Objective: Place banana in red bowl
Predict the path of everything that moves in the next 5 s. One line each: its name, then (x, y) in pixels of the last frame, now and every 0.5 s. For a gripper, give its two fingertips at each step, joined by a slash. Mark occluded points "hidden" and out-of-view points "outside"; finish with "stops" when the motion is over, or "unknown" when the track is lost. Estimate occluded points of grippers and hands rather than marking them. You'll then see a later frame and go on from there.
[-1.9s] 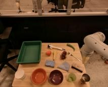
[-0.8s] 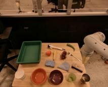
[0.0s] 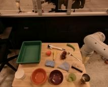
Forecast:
robot's right gripper: (83, 64)/(80, 52) (83, 64)/(80, 52) (83, 64)/(80, 52) (83, 64)/(80, 52) (83, 64)/(80, 52) (83, 64)/(80, 52) (83, 64)/(80, 52) (83, 64)/(80, 52) (83, 64)/(79, 51) (76, 61)/(68, 51) (75, 60)/(66, 50)

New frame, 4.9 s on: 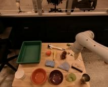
robot's right gripper: (75, 60)/(66, 50) (75, 60)/(66, 50) (69, 57)/(61, 48) (66, 57)/(58, 49) (63, 57)/(56, 49) (59, 58)/(53, 49) (59, 58)/(53, 50) (58, 59)/(52, 51) (57, 59)/(51, 51) (57, 59)/(52, 52) (57, 59)/(52, 52)

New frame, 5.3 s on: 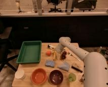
yellow banana: (55, 56) (55, 56) (55, 55) (55, 55) (53, 56) (50, 56) (48, 56) (46, 59) (45, 61) (38, 67) (35, 71)
robot's right gripper: (57, 59)/(52, 52) (57, 59)/(52, 52) (56, 57)/(53, 54) (55, 56)/(55, 55) (55, 53)/(55, 53) (51, 54)/(51, 53) (48, 56)/(48, 55) (46, 60)/(45, 59) (46, 60)/(45, 60) (39, 65)/(38, 65) (35, 71)/(34, 70)

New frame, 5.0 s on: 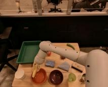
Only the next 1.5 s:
yellow banana: (35, 71) (37, 74) (37, 75) (37, 75)
robot's right gripper: (35, 71)/(34, 70) (36, 74)/(35, 73) (38, 75)/(36, 74) (41, 76)/(32, 72)

